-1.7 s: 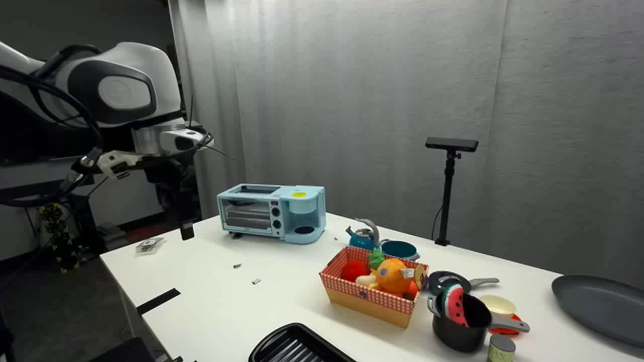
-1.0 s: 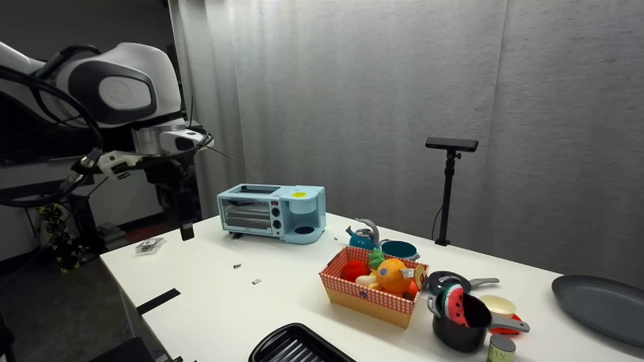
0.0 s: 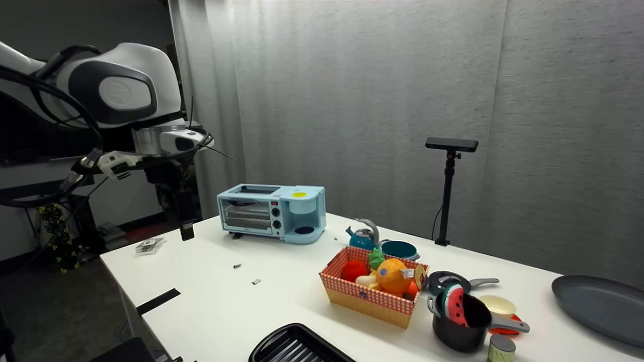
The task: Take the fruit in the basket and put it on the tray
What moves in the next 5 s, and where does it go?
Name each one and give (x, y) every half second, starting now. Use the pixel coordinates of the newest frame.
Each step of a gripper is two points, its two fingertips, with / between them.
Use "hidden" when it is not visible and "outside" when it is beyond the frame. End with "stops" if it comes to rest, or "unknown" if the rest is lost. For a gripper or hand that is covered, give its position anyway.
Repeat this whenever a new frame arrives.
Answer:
gripper: (189, 237)/(175, 226) (189, 237)/(175, 226) (192, 241)/(178, 230) (209, 251)/(194, 239) (228, 253)/(211, 242) (251, 248)/(235, 237) (269, 245)/(253, 233) (288, 241)/(271, 230) (305, 244)/(289, 233) (327, 244)/(311, 233) (345, 245)/(328, 233)

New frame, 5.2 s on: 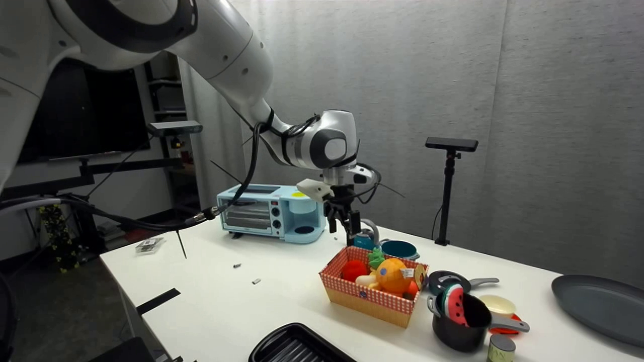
red plush fruit: (354, 273) (354, 273) (354, 273) (352, 272) (348, 270) (343, 268) (341, 268) (340, 268) (339, 261) (335, 244) (319, 230)
basket with red checkered lining: (373, 288) (373, 288) (373, 288) (371, 287) (368, 286) (362, 284) (361, 283) stops
orange plush pineapple: (390, 275) (390, 275) (390, 275) (389, 274) (384, 272) (377, 270) (374, 269) stops
yellow plush banana: (369, 282) (369, 282) (369, 282) (367, 282) (363, 281) (357, 278) (354, 277) (353, 276) (351, 273) stops
gripper: (350, 245)/(333, 234) (361, 248)/(344, 236) (366, 255)/(350, 243) (365, 264)/(348, 252) (361, 277)/(345, 264) (358, 275)/(341, 264) (352, 274)/(342, 267) (348, 271)/(347, 270) (346, 266)/(345, 265) (331, 244)/(330, 244) (320, 228)/(319, 228)

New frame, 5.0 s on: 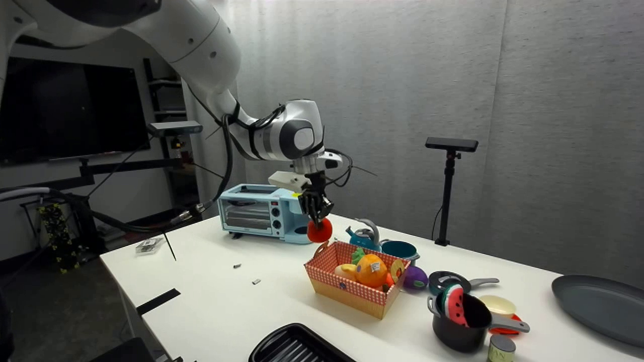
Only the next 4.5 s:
red plush fruit: (319, 230) (298, 224) (270, 240) (272, 259) (274, 277) (276, 296) (278, 311) (289, 334) (287, 343) (286, 345)
gripper: (320, 228)/(319, 228) (298, 221)/(297, 221) (271, 237)/(270, 237) (262, 257)/(261, 257) (270, 273)/(268, 273) (276, 293)/(274, 292) (276, 311)/(274, 309) (290, 316)/(281, 309) (300, 320)/(275, 299) (299, 319)/(270, 296)

